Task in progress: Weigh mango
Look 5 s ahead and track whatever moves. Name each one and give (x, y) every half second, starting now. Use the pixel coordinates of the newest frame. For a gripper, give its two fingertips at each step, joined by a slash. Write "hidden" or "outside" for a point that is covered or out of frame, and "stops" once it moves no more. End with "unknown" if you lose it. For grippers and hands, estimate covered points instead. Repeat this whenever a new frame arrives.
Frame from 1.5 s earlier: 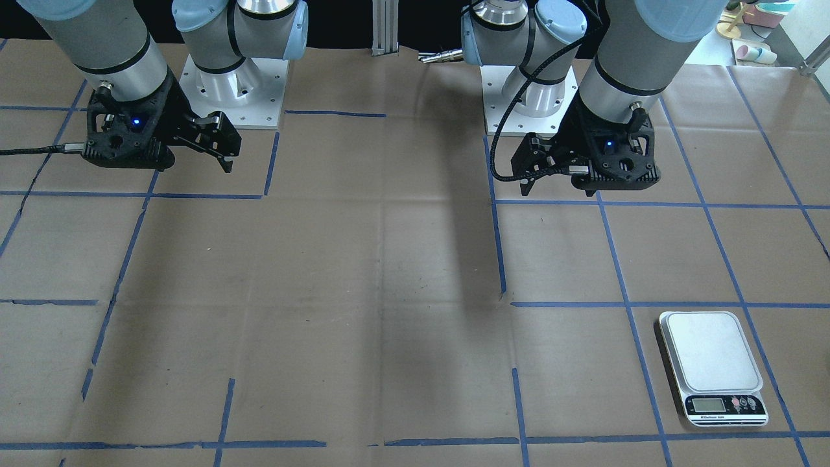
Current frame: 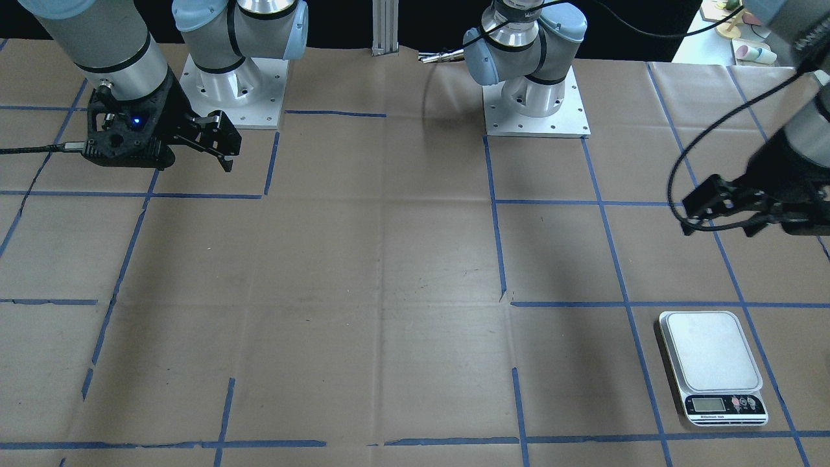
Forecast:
red-yellow mango: hidden hidden hidden hidden hidden hidden hidden hidden hidden (782, 344) (764, 346)
robot's left gripper: (737, 234)/(680, 232) outside outside outside outside outside outside outside outside/(805, 409) (798, 373)/(769, 376) (758, 357)/(729, 361)

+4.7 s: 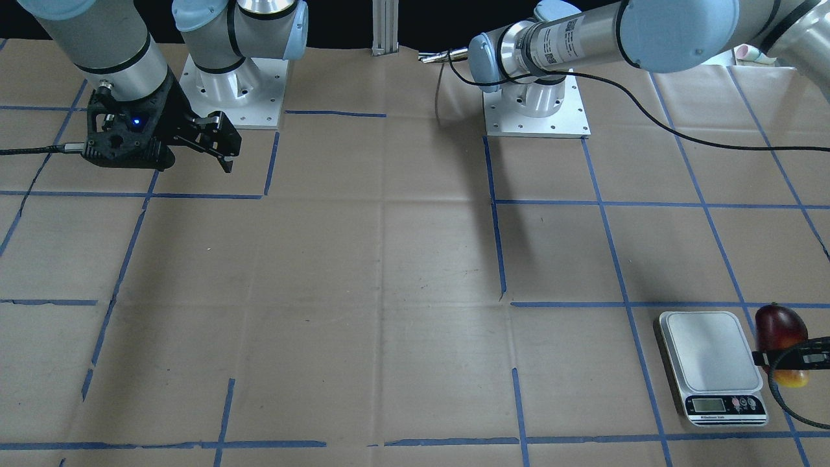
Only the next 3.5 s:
red-yellow mango: (782, 344) (752, 348) (732, 351) stops
robot's left gripper: (784, 358)/(754, 362) (744, 362)/(714, 365) (740, 364)/(710, 368) (784, 352)/(736, 359) (744, 297)/(691, 309) (672, 232)/(613, 242) (601, 212)/(542, 217) (591, 204)/(532, 207)

